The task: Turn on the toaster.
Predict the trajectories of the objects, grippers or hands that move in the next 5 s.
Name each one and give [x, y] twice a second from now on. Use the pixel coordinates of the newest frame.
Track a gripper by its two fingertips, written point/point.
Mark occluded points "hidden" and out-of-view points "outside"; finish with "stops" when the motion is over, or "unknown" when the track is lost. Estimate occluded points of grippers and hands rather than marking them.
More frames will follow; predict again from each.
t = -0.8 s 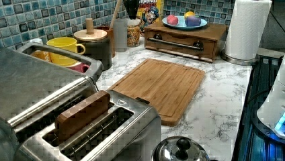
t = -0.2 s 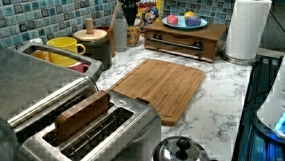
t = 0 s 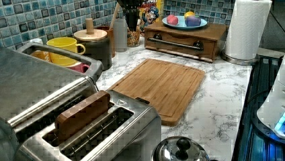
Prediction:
brown toy bread slice: [83, 118] [83, 118] [83, 118] [83, 118] [83, 118] [83, 118] [83, 118] [83, 118] [83, 118] [84, 123] [84, 127]
black robot gripper: [132, 32]/[134, 31] [132, 44]/[134, 43] [136, 56]/[137, 54] [142, 65]/[143, 64] [146, 71]/[147, 69] [143, 85]/[145, 83] [143, 105]/[145, 102] [141, 99]/[143, 97] [141, 101]/[142, 99] [141, 108]/[143, 106] [141, 113]/[143, 111]

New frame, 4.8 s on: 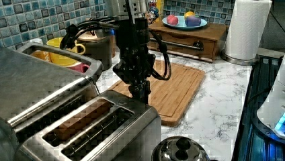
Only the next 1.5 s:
brown toy bread slice: [84, 126] [84, 129] [84, 131] [84, 133]

